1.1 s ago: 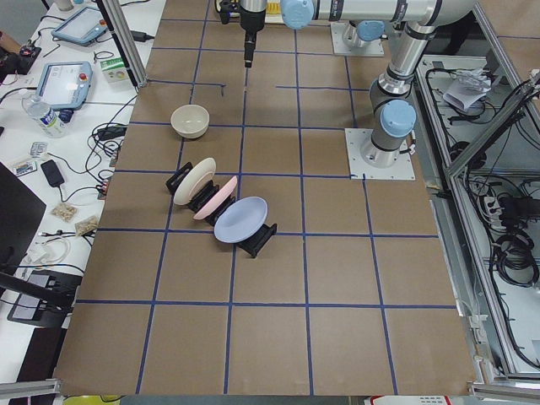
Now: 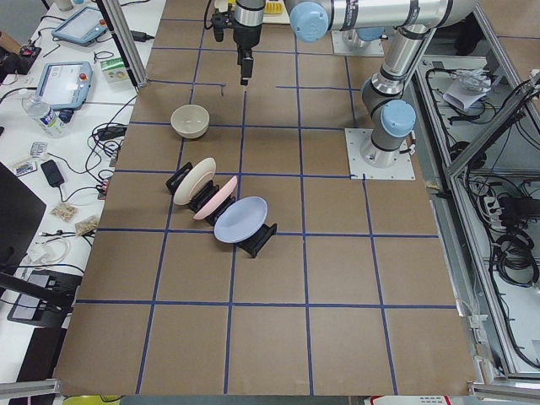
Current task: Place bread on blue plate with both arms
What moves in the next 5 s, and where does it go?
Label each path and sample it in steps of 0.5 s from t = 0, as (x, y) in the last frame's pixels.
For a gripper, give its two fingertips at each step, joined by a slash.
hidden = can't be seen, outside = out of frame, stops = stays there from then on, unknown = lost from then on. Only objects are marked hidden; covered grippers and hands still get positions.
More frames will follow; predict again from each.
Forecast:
blue plate: (240, 219) (240, 219) (240, 219) (240, 219) (240, 220) (240, 220) (240, 221) (260, 203) (281, 184) (283, 159) (265, 125)
right gripper: (244, 85)/(246, 79) (256, 141)/(264, 135) (262, 191)/(269, 184) (266, 229)/(272, 222) (265, 234)/(271, 228) (264, 233)/(269, 228) (263, 232)/(267, 229) (276, 217)/(280, 214) (290, 202)/(294, 199) (288, 178)/(292, 174) (270, 143)/(273, 140)

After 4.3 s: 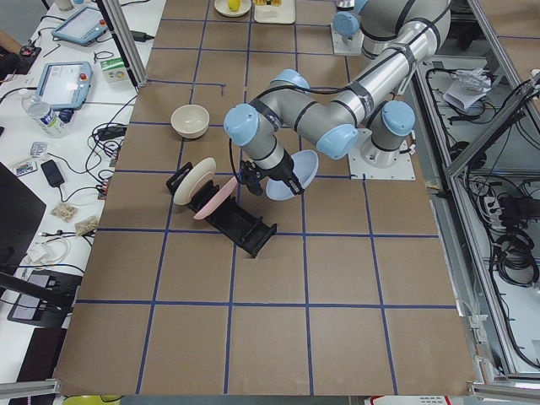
blue plate: (292, 175) (274, 141) (255, 107) (242, 82) stops
yellow ridged bread: (267, 1) hidden hidden hidden hidden (256, 30) (252, 47) (248, 66) (249, 75) (249, 78) (249, 80)
right gripper: (297, 194)/(301, 191) (279, 160)/(282, 157) (261, 125)/(263, 123) (246, 99)/(247, 96) (243, 97)/(244, 94) (240, 95)/(240, 91) (248, 79)/(249, 75) (259, 63)/(259, 58) stops
left gripper: (268, 4)/(268, 0) outside outside outside outside (254, 34)/(254, 29) (252, 50)/(252, 45) (250, 70)/(250, 65) (250, 79)/(250, 73) (249, 72)/(249, 66) (246, 60)/(246, 54)

